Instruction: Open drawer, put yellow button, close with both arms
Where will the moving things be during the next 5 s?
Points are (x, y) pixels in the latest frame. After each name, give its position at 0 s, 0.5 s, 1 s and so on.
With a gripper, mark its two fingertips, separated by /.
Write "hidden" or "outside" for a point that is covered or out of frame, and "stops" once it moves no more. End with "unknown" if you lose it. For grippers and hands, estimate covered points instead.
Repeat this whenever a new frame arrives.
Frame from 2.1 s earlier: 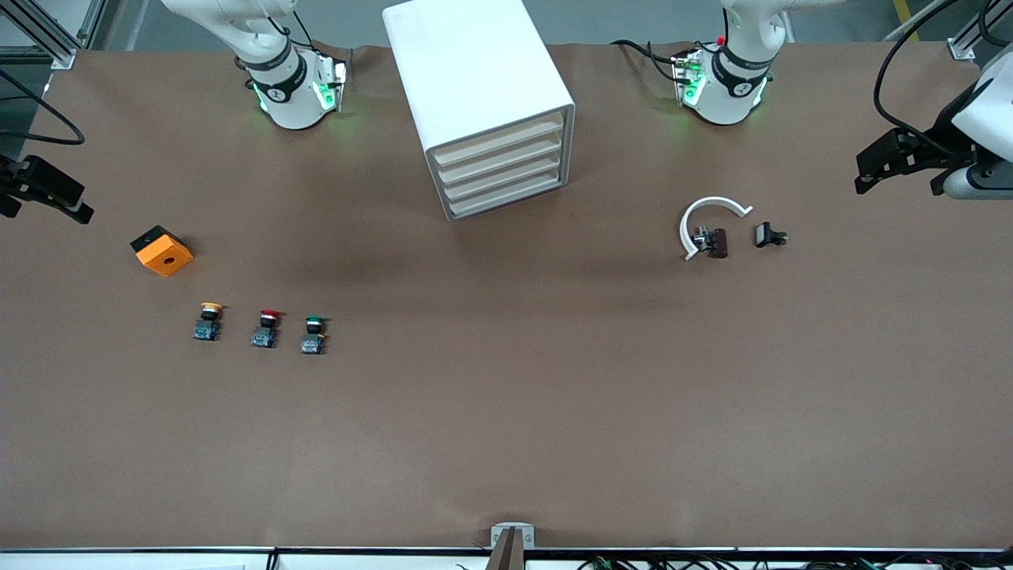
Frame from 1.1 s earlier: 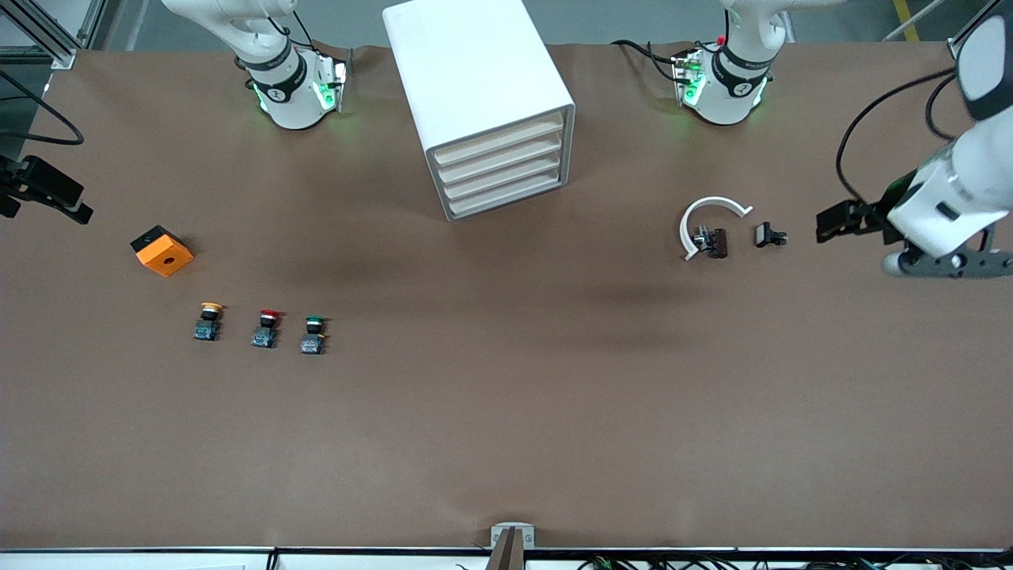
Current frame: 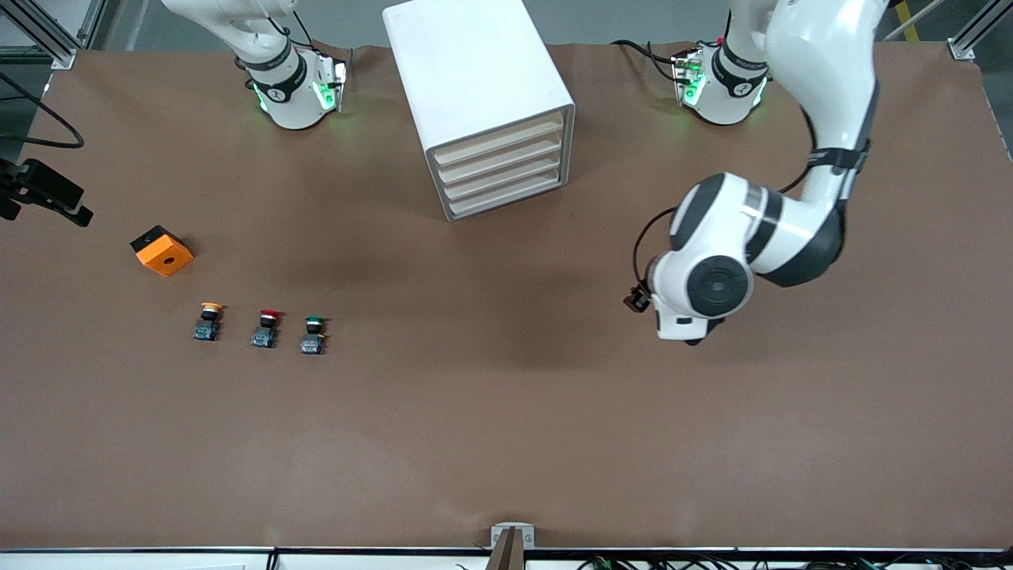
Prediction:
white drawer: (484, 90) (484, 90) (484, 90) (484, 90) (484, 90) (484, 90) (484, 90) (486, 94) (503, 131) (519, 166) (513, 168)
robot's left gripper: (637, 290)/(670, 255) (596, 274)/(612, 231) (564, 253)/(570, 210) (535, 227)/(535, 184) (515, 193)/(512, 158) (507, 171)/(503, 145) (503, 155)/(499, 137) (500, 144)/(499, 138) (521, 183)/(520, 178) (538, 214)/(537, 208) (575, 263)/(567, 232)
robot's right gripper: (20, 214)/(87, 221) (31, 228)/(95, 236) (49, 253)/(112, 255) (51, 305)/(111, 299) (96, 308)/(150, 303) (126, 312)/(175, 307) (149, 318)/(195, 316) (169, 324)/(212, 323) (178, 324)/(220, 323) (188, 328)/(219, 328) (196, 333)/(214, 333)

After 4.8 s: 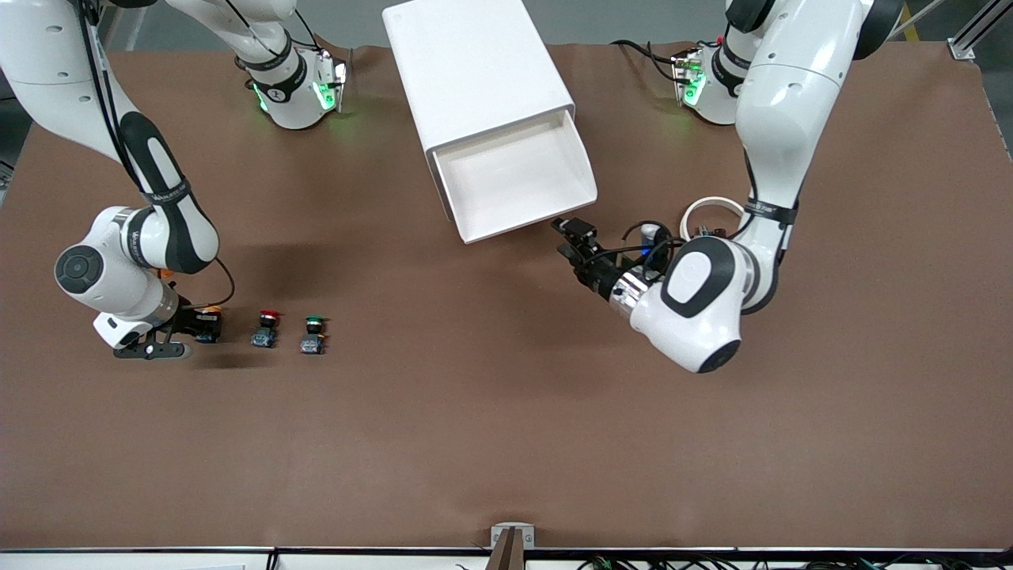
yellow push button: (207, 321) (206, 323) (213, 274) (319, 202) (442, 194) (505, 194) (515, 199) stops
robot's left gripper: (561, 244)/(555, 222) (615, 298)/(608, 259) (680, 330)/(674, 285) (723, 348)/(717, 297) (725, 332)/(723, 276) (725, 321)/(744, 269) (699, 306)/(733, 264) (698, 288)/(737, 257) (656, 267)/(699, 244) (607, 259)/(652, 242) (572, 260)/(616, 249)
robot's right gripper: (196, 332)/(214, 332) (195, 333)/(214, 334) (200, 280)/(221, 286) (290, 207)/(311, 220) (440, 176)/(454, 192) (491, 196)/(504, 213) (500, 195)/(513, 211) (500, 196)/(513, 212) (498, 192)/(517, 215) (497, 175)/(528, 211) (433, 144)/(473, 180)

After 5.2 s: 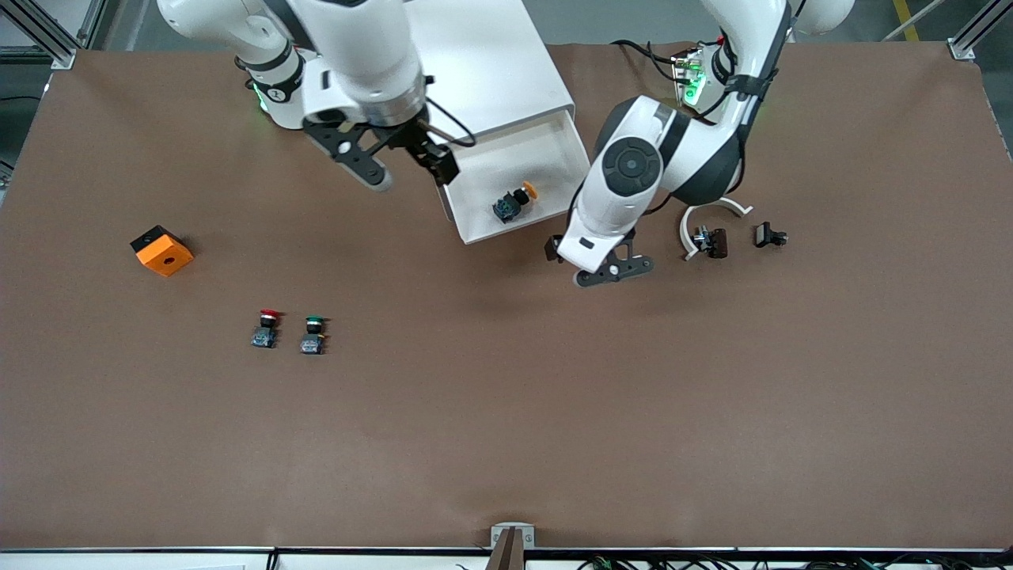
yellow push button: (513, 203) (511, 200) (499, 167) (490, 144) hidden hidden (486, 136) stops
white drawer: (513, 168) (510, 165) (499, 135) (491, 111) (486, 96) stops
robot's left gripper: (560, 257)/(604, 247) (533, 234)/(577, 228) (503, 205)/(547, 199) (484, 180)/(527, 173) (476, 167)/(518, 160) (489, 187)/(531, 178) (538, 250)/(581, 234) (589, 293)/(630, 271) (648, 320)/(690, 295) (747, 319)/(794, 295) (824, 300)/(876, 275)
robot's right gripper: (393, 146)/(438, 180) (310, 190)/(362, 216) (302, 203)/(355, 227) (272, 231)/(327, 249) (235, 261)/(291, 273) (222, 268)/(278, 277) (222, 271)/(278, 280) (222, 271)/(278, 280) (222, 271)/(278, 280) (221, 271)/(277, 281) (210, 275)/(266, 283)

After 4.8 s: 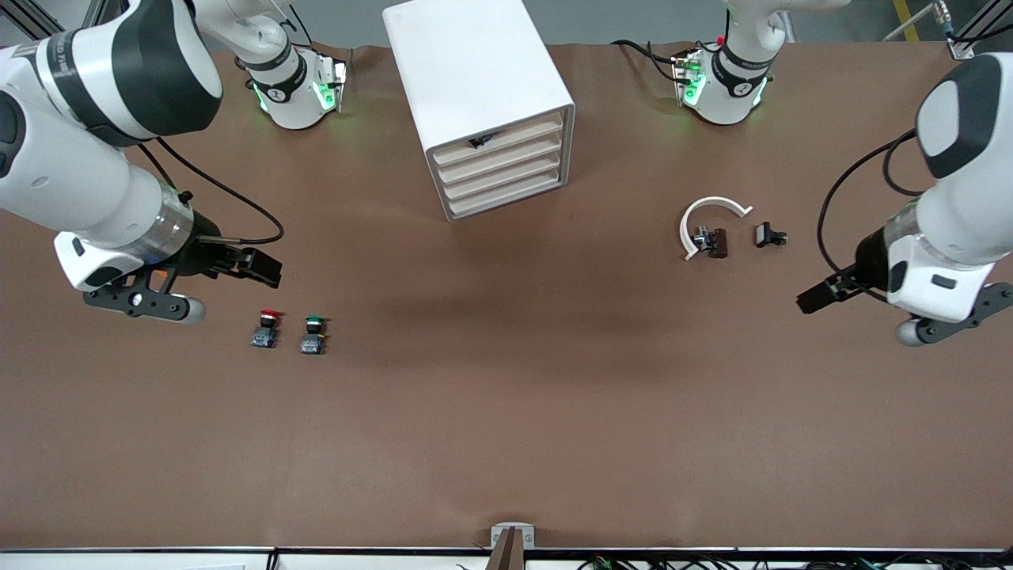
robot's left gripper: (804, 306)/(854, 282) (857, 275)/(917, 253) (897, 238)/(963, 222) (932, 202)/(1004, 192) (918, 197)/(986, 190) (919, 183)/(988, 176) (884, 174)/(952, 170) (867, 163)/(935, 161) (865, 166)/(933, 165) stops
robot's right gripper: (218, 272)/(275, 281) (200, 278)/(257, 285) (200, 280)/(257, 286) (190, 291)/(248, 294) (187, 298)/(245, 300) (183, 300)/(241, 301) (166, 303)/(227, 299) (106, 298)/(171, 289) (82, 274)/(147, 266) (71, 266)/(135, 258) (62, 260)/(128, 252)

